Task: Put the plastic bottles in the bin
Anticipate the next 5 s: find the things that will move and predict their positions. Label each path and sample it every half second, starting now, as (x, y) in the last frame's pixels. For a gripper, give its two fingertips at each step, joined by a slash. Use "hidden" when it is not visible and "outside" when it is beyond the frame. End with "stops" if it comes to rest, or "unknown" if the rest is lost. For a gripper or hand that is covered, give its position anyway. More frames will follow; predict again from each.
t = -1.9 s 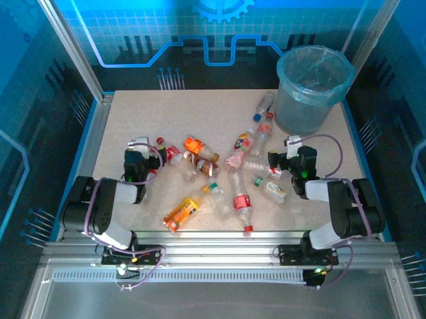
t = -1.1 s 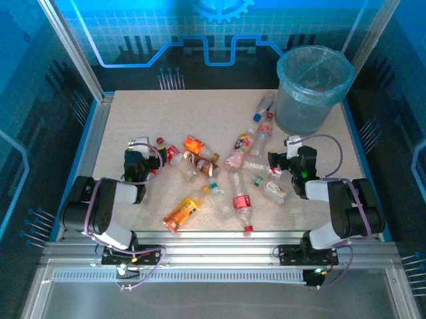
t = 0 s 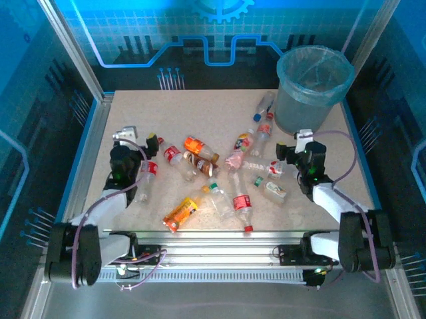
clear cola bottle with red label: (176, 160) (176, 160) (176, 160) (176, 160) (176, 160) (176, 160) (176, 160) (177, 161) (178, 161) (177, 158) (184, 128)
robot's left gripper: (129, 136)/(151, 134) (160, 110)/(183, 114) (200, 124)/(218, 136) (195, 124)/(214, 135) (148, 123)/(162, 115) (169, 157)/(184, 147) (171, 169)/(186, 160) (173, 169)/(186, 161) (173, 169)/(185, 162) (174, 166)/(183, 162) (172, 137)/(182, 136)
robot's right gripper: (282, 143)/(304, 141) (274, 148)/(294, 148) (261, 141)/(281, 141) (231, 136)/(245, 134) (202, 140)/(215, 136) (219, 146)/(232, 142) (231, 152)/(245, 149) (238, 154)/(252, 151) (241, 154)/(255, 151) (240, 153)/(255, 151) (243, 144)/(257, 141)

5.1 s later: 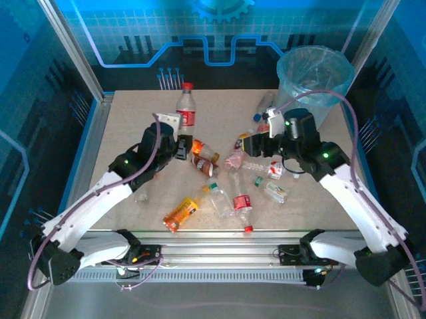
clear cola bottle with red label: (186, 120) (230, 142) (244, 124) (259, 106) (279, 81) (297, 54) (290, 58) hidden hidden hidden hidden
robot's left gripper: (179, 135)/(188, 137) (214, 151)/(220, 159) (225, 159)/(230, 166) (223, 154)/(230, 164) (215, 144)/(233, 162) (212, 142)/(231, 159) (213, 141)/(233, 160) (217, 143)/(237, 162) (216, 142)/(237, 162) (169, 139)/(194, 144) (128, 170)/(150, 164)
robot's right gripper: (245, 141)/(259, 137) (258, 140)/(272, 128) (253, 131)/(264, 125) (255, 130)/(258, 128) (290, 64)/(298, 63) (306, 26)/(315, 26) (296, 40)/(304, 41) (296, 56)/(303, 57) (286, 57)/(299, 59) (249, 81)/(263, 80) (215, 131)/(227, 126)

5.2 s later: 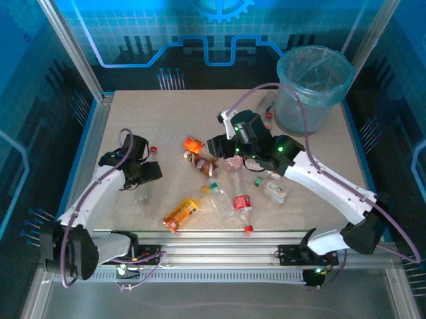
clear cola bottle with red label: (147, 175) (149, 175) (146, 169) (148, 152) (170, 141) (208, 147) (232, 151) (235, 151) (239, 151) (244, 152) (247, 151)
robot's left gripper: (135, 181)/(155, 174) (138, 191)/(157, 186) (146, 189)/(157, 186) (142, 169)/(153, 167) (169, 162)/(178, 166) (206, 165)/(213, 173) (213, 165)/(220, 174) (220, 162)/(226, 171) (225, 160)/(231, 169) (231, 161)/(237, 170) (233, 161)/(239, 170)
robot's right gripper: (211, 142)/(223, 137) (209, 145)/(221, 140) (208, 147)/(220, 141) (209, 148)/(221, 142) (218, 159)/(226, 149) (230, 154)/(241, 141) (243, 140)/(254, 133) (246, 133)/(255, 127) (247, 130)/(257, 124) (260, 132)/(265, 128) (262, 131)/(267, 127)

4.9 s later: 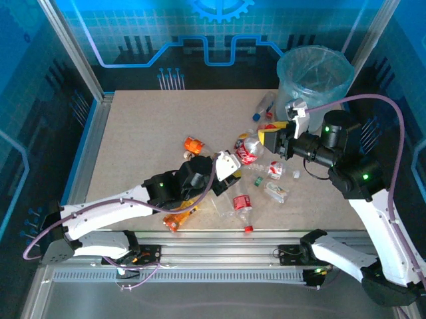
clear cola bottle with red label: (246, 152) (248, 147) (257, 114) (271, 70) (288, 51) (298, 49) (304, 46) (310, 43) (314, 41) (311, 46) (309, 49)
robot's left gripper: (233, 161)/(239, 170) (230, 152)/(242, 168) (214, 145)/(234, 166) (217, 137)/(238, 160) (211, 129)/(233, 149) (202, 119)/(225, 135) (203, 98)/(229, 113) (207, 101)/(232, 115) (202, 95)/(227, 109) (202, 96)/(227, 108) (193, 99)/(219, 110)
robot's right gripper: (262, 132)/(267, 128) (265, 126)/(271, 123) (276, 103)/(283, 101) (280, 44)/(289, 44) (305, 22)/(314, 23) (310, 12)/(319, 13) (315, 8)/(324, 9) (302, 24)/(309, 24) (302, 22)/(309, 21) (300, 25)/(306, 24) (299, 28)/(305, 27)

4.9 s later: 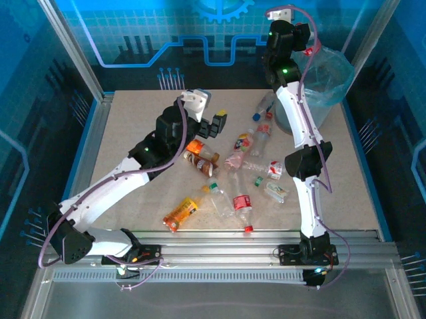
clear cola bottle with red label: (310, 48) (304, 53) (308, 79) (310, 95) hidden hidden hidden hidden hidden hidden hidden
orange juice bottle with yellow cap: (185, 210) (185, 210) (185, 210) (185, 210) (185, 210) (185, 210) (183, 209) (178, 205) (198, 176) (218, 148) (221, 150)
robot's left gripper: (195, 99)/(221, 110) (186, 99)/(213, 107) (182, 102)/(208, 109) (179, 107)/(205, 112) (170, 143)/(192, 146) (174, 193)/(196, 198) (173, 209)/(192, 215) (173, 207)/(186, 210) (191, 169)/(197, 172) (220, 147)/(225, 153) (223, 151)/(228, 156)
robot's right gripper: (299, 28)/(305, 27) (293, 32)/(300, 31) (286, 33)/(302, 31) (278, 38)/(295, 35) (222, 89)/(238, 80) (234, 146)/(249, 137) (234, 146)/(249, 137) (233, 148)/(248, 139) (216, 145)/(227, 134) (228, 127)/(240, 117) (231, 132)/(242, 124)

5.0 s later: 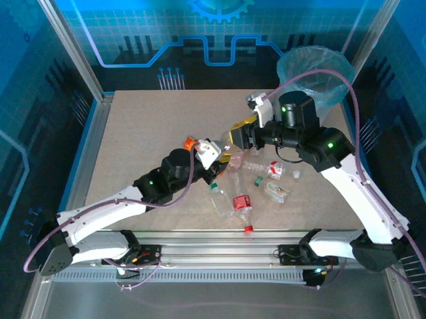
orange juice bottle with yellow cap: (221, 150) (220, 150) (220, 150) (219, 150) (232, 118) (272, 69) (282, 61) hidden hidden hidden hidden
robot's left gripper: (223, 151)/(228, 156) (221, 152)/(226, 157) (220, 152)/(225, 157) (218, 151)/(223, 157) (205, 138)/(226, 158) (204, 136)/(225, 157) (202, 134)/(223, 154) (205, 138)/(225, 157) (205, 139)/(226, 158) (206, 139)/(226, 158) (198, 129)/(221, 142)
robot's right gripper: (231, 132)/(241, 125) (231, 131)/(236, 128) (228, 133)/(236, 127) (226, 132)/(232, 128) (241, 100)/(245, 99) (278, 38)/(283, 38) (290, 39)/(296, 39) (294, 63)/(299, 64) (288, 74)/(296, 76) (286, 74)/(301, 77) (278, 58)/(299, 60)

